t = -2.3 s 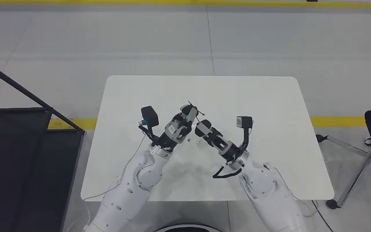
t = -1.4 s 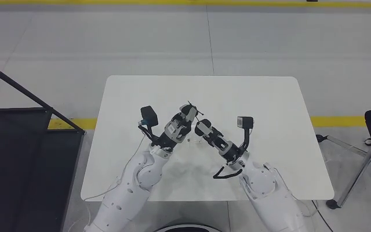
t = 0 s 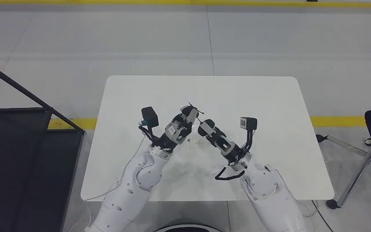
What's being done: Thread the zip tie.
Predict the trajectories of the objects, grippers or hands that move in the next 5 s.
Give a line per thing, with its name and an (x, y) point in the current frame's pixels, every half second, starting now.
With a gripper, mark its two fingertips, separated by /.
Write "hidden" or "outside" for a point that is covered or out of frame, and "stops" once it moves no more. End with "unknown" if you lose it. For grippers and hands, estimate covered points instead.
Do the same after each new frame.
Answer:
black zip tie: (196, 113) (194, 107) (198, 105) (204, 114) (208, 124) (204, 125) (201, 125) stops
robot's left gripper: (195, 106)/(196, 108) (194, 106)/(201, 114) (180, 102)/(187, 113) (178, 105)/(174, 107) (180, 110)/(176, 112) (186, 116)/(170, 111) (196, 123)/(186, 118) (196, 126)/(186, 123) (195, 126)/(187, 123) (194, 124)/(188, 122) (191, 124)/(190, 123)
robot's right gripper: (201, 122)/(201, 122) (202, 119)/(202, 119) (210, 118)/(210, 118) (213, 128)/(213, 128) (222, 135)/(222, 135) (219, 137)/(219, 137) (215, 135)/(214, 135) stops

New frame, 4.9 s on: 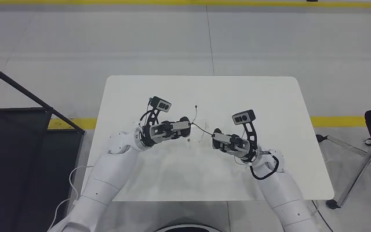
black zip tie: (199, 124) (202, 125) (208, 128) (206, 128) (205, 128) (203, 128) (199, 132) (196, 130) (205, 131) stops
robot's left gripper: (192, 124)/(189, 123) (190, 123)/(189, 123) (189, 124)/(189, 124) (188, 125)/(187, 125) (187, 124)/(187, 124) (181, 117)/(167, 116) (174, 118)/(155, 118) (163, 107)/(150, 108) (163, 105)/(156, 107) stops
robot's right gripper: (213, 135)/(212, 135) (215, 133)/(215, 133) (227, 132)/(227, 132) (235, 132)/(235, 132) (233, 135)/(233, 135) (217, 137)/(217, 137) (210, 140)/(210, 140) (201, 141)/(201, 141) (204, 138)/(204, 138) (198, 138)/(198, 138) (193, 137)/(193, 137)

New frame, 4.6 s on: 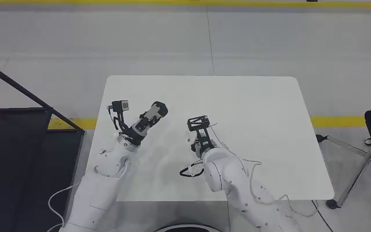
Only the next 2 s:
robot's right gripper: (197, 138)/(197, 138) (191, 138)/(195, 137) (186, 139)/(198, 136) (178, 138)/(211, 132) (203, 131)/(242, 127)

